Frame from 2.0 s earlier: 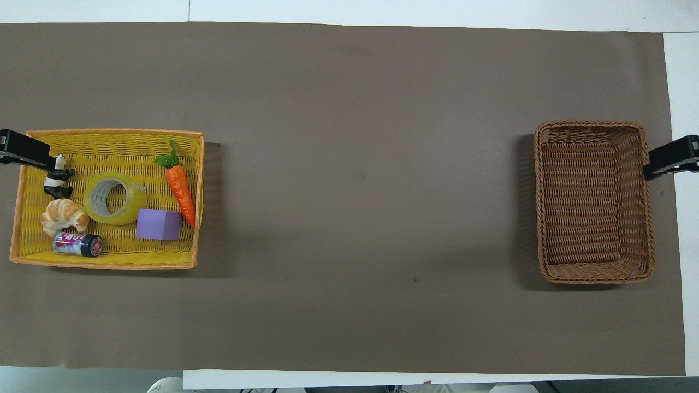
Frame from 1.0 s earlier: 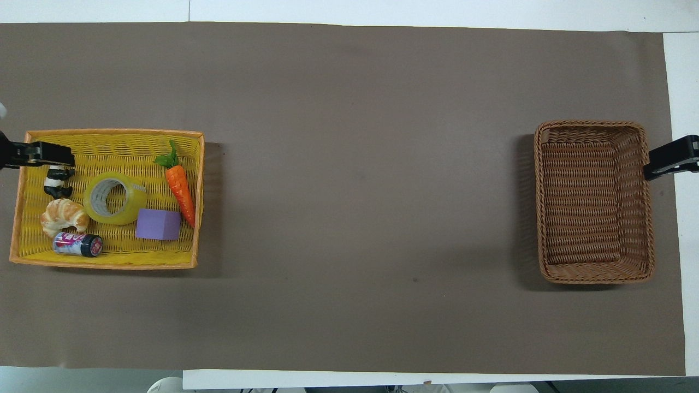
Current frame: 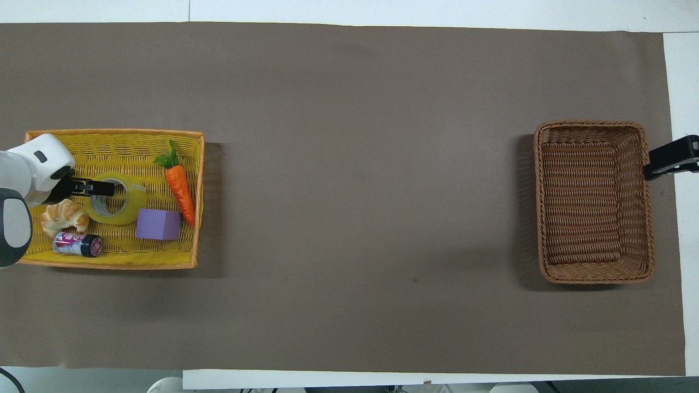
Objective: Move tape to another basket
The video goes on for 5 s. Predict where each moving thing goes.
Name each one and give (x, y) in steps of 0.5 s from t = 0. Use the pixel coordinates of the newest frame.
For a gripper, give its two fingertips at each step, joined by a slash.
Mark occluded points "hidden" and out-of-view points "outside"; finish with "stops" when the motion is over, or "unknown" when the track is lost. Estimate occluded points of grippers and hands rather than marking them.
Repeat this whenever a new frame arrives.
yellow tape roll: (115, 199) (115, 199) (116, 196) (162, 178) (312, 194) (339, 196) (338, 192) (335, 190) stops
robot's left gripper: (108, 188)/(66, 186) (116, 193)/(81, 186) (111, 189)/(99, 186) (117, 157)/(107, 155) (297, 196)/(286, 196) (321, 199)/(311, 199) (321, 195)/(311, 195) (318, 194)/(308, 194) stops
robot's right gripper: outside/(650, 173) outside/(650, 173) outside/(650, 173) outside/(650, 173) outside/(650, 173) (626, 164)/(579, 165) (506, 179)/(470, 175) (428, 165)/(400, 155) (385, 167)/(365, 153) (377, 185)/(359, 171) (370, 190)/(350, 178)

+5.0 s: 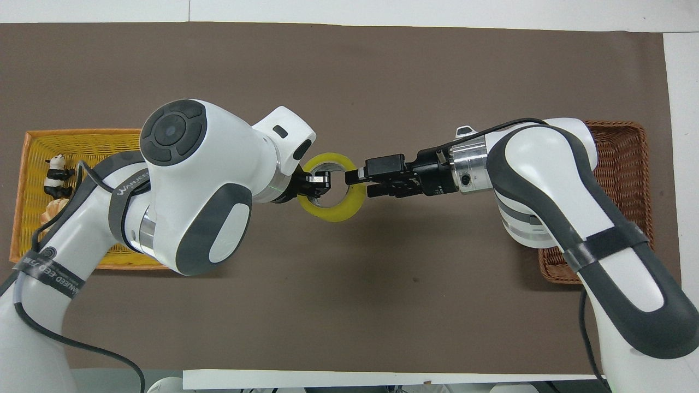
yellow tape roll: (332, 188) (332, 188) (332, 187) (343, 182) (410, 165) (527, 173) (588, 193) (597, 203) (589, 205) (583, 206) (579, 206)
robot's left gripper: (315, 191)/(304, 192) (315, 191)/(304, 192) (317, 190)/(302, 192) (251, 141)/(203, 157) (88, 120)/(36, 131) (30, 125)/outside (34, 135)/outside (12, 161)/outside (25, 145)/outside (24, 143)/outside (18, 145)/outside
robot's right gripper: (369, 191)/(349, 179) (360, 191)/(347, 183) (358, 190)/(347, 183) (367, 185)/(356, 179) (429, 168)/(420, 162) (548, 172)/(545, 167) (612, 193)/(613, 193) (614, 201)/(616, 203) (603, 200)/(604, 202) (601, 202)/(600, 204) (596, 201)/(594, 204)

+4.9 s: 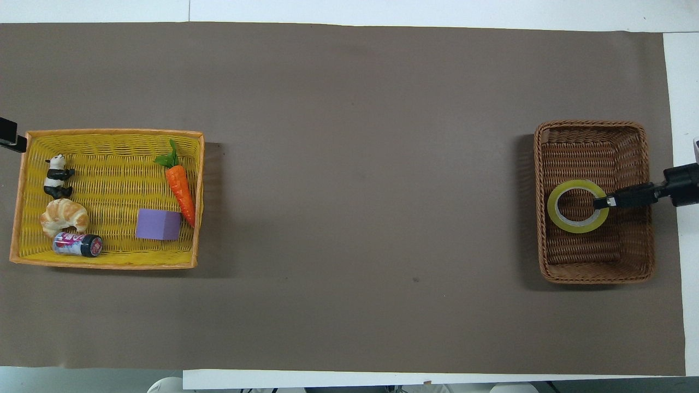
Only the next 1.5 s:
robot's right gripper: (595, 201)/(594, 204) (600, 194)/(596, 201) (634, 158)/(614, 179) (647, 148)/(605, 166)

